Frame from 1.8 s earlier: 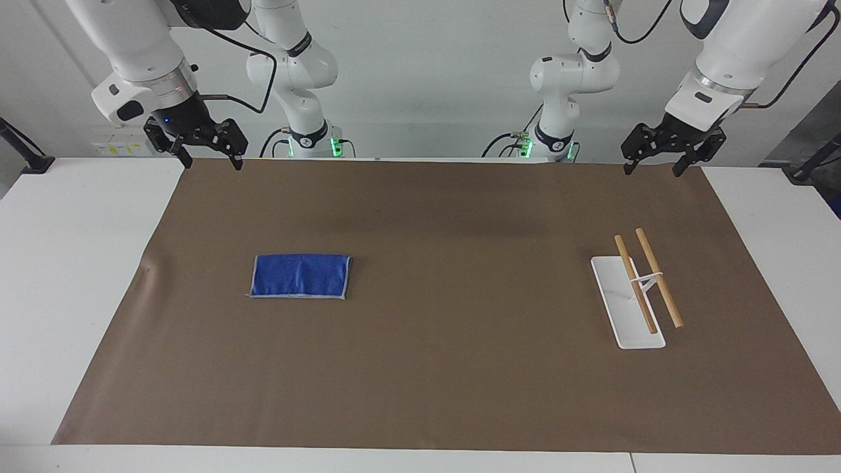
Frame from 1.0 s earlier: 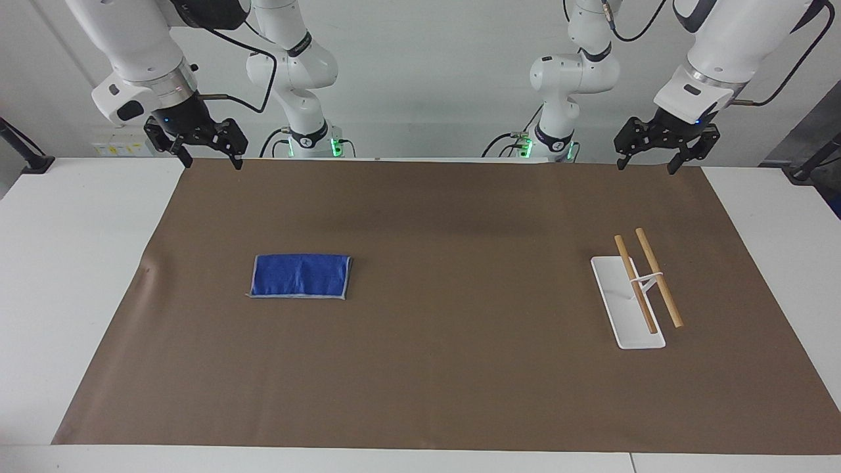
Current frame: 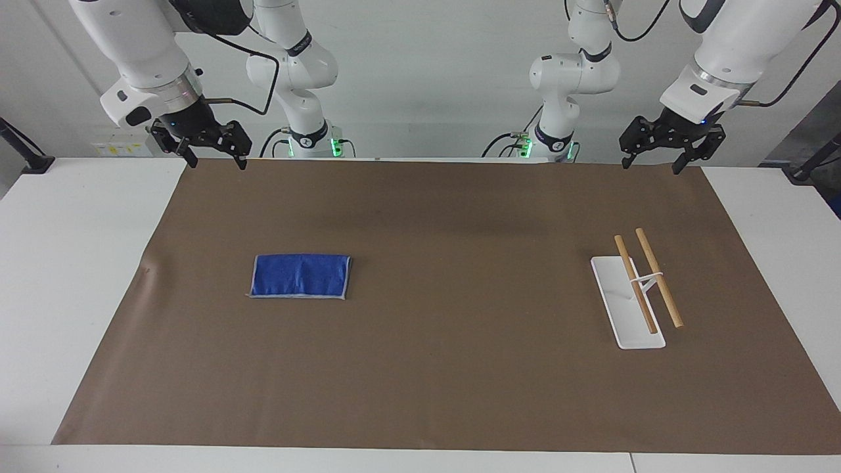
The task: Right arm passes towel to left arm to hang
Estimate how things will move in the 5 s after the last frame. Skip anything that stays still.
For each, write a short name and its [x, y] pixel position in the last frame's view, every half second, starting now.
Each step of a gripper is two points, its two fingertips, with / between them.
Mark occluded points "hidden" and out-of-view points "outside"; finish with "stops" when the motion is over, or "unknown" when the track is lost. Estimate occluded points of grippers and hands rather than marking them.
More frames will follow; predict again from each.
blue towel: [301, 276] [301, 276] [301, 276] [301, 276] [301, 276] [301, 276] [301, 276] [302, 276] [302, 278] [326, 268] [358, 255]
robot's right gripper: [197, 164]/[242, 165] [219, 185]/[264, 186] [273, 223]/[314, 222] [282, 255]/[319, 255] [282, 272]/[316, 272] [284, 277]/[318, 278] [284, 278]/[318, 278] [290, 280]/[313, 280] [300, 278]/[301, 278] [318, 258]/[320, 258] [350, 249]/[351, 249]

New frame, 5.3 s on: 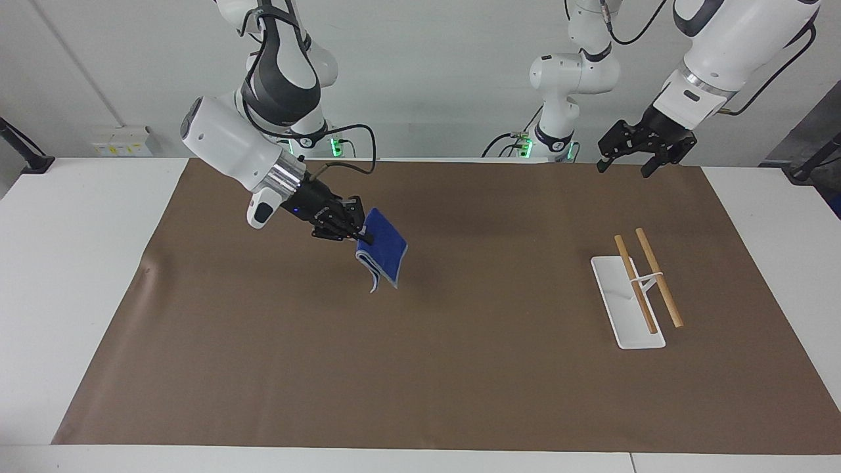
blue towel: [382, 248] [415, 232] [455, 216] [461, 208] [461, 208] [460, 208] [462, 211] [491, 226] [556, 254] [603, 269] [633, 274]
robot's left gripper: [603, 169]/[644, 173] [558, 184]/[586, 181] [511, 201]/[526, 194] [489, 206]/[490, 193] [482, 207]/[477, 191] [481, 217]/[473, 204] [480, 218]/[480, 217] [507, 229]/[507, 228] [563, 247]/[562, 247] [634, 260]/[633, 260] [682, 266]/[681, 266]
robot's right gripper: [369, 242]/[370, 242] [409, 223]/[410, 223] [444, 210]/[445, 209] [451, 201]/[452, 201] [451, 201]/[452, 200] [451, 200]/[452, 200] [451, 201]/[452, 200] [440, 211]/[446, 200] [400, 229]/[424, 207] [329, 255]/[367, 240] [292, 244]/[336, 235]

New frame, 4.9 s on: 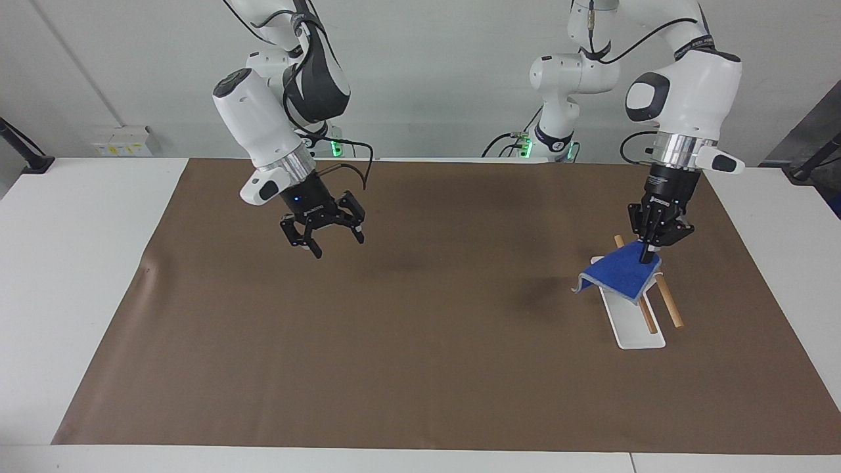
blue towel: [622, 271] [660, 281] [660, 282] [658, 282] [656, 282] [656, 283] [659, 287] [656, 293] stops
robot's left gripper: [672, 266]/[671, 265] [699, 265]/[698, 264] [703, 263]/[702, 262] [696, 263]/[695, 263] [694, 263]/[693, 263] [691, 263]/[688, 263] [704, 264]/[676, 258] [724, 252]/[675, 239] [693, 257]/[652, 238] [659, 259]/[642, 234] [626, 245]/[646, 228]
robot's right gripper: [302, 250]/[345, 239] [252, 222]/[299, 216] [194, 184]/[242, 183] [160, 145]/[210, 148] [170, 151]/[219, 153] [181, 156]/[229, 157] [188, 173]/[234, 174] stops

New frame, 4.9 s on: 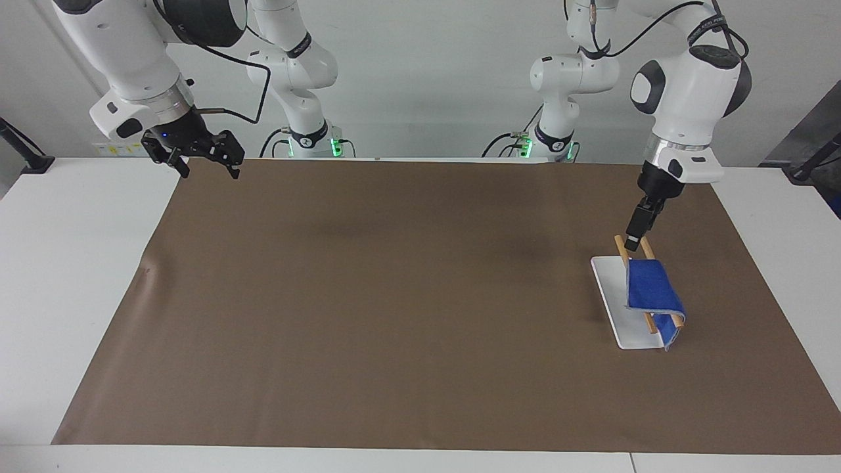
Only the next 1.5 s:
robot's left gripper: [632, 249]/[646, 229] [624, 215]/[667, 212] [627, 185]/[676, 189] [623, 162]/[672, 169]

